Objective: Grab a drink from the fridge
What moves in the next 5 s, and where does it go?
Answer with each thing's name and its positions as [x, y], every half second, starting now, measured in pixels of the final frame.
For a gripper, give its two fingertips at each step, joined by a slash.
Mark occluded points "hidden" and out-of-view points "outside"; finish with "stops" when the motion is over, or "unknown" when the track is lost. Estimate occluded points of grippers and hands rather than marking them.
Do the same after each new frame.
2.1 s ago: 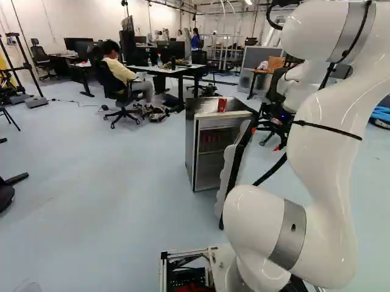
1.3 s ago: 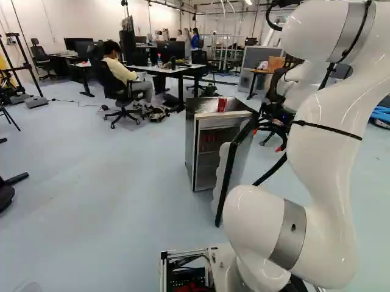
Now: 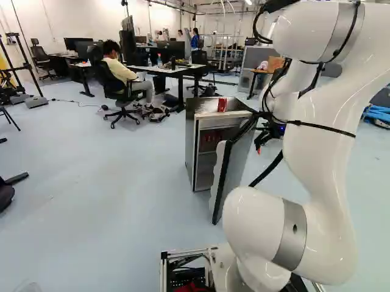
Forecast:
black mini fridge door: [233, 165] [233, 165] [233, 165] [232, 164] [229, 162] [227, 161] [226, 160] [225, 159] [224, 158] stops
robot's right gripper: [258, 154]/[285, 156] [256, 152]/[280, 147] [251, 147]/[272, 139] [245, 145]/[264, 136] [240, 143]/[259, 134] [236, 142]/[254, 132] [232, 140]/[250, 131] [228, 138]/[246, 130] [226, 137]/[243, 129] [223, 136]/[241, 128] [221, 135]/[239, 128]

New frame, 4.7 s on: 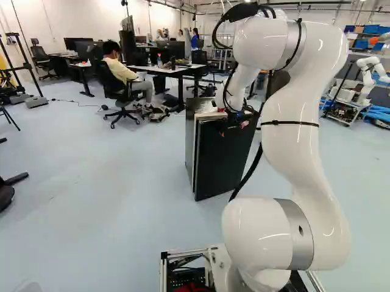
robot's right gripper: [222, 135]/[240, 128] [221, 135]/[239, 128] [220, 134]/[238, 127] [219, 131]/[237, 125] [219, 131]/[236, 124] [220, 134]/[239, 128] [218, 132]/[237, 126] [213, 125]/[233, 120] [209, 113]/[229, 110] [212, 102]/[233, 101] [210, 102]/[230, 102]

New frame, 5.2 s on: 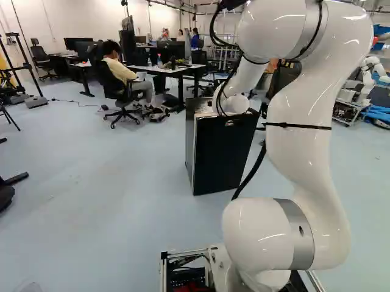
robot's right gripper: [211, 104]/[231, 103] [212, 104]/[231, 103] [214, 103]/[228, 103] [217, 102]/[224, 102] [218, 97]/[225, 97] [218, 95]/[226, 95] [217, 95]/[225, 95] [216, 97]/[224, 97] [213, 100]/[222, 100] [211, 107]/[220, 107] [209, 116]/[219, 116]

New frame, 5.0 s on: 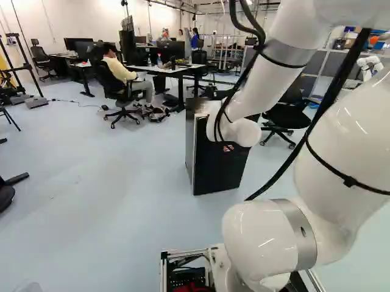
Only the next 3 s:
robot's right gripper: [209, 116]/[219, 116] [209, 116]/[219, 116] [209, 117]/[219, 116] [209, 118]/[219, 118] [209, 124]/[219, 124] [209, 130]/[219, 130] [209, 132]/[219, 131]

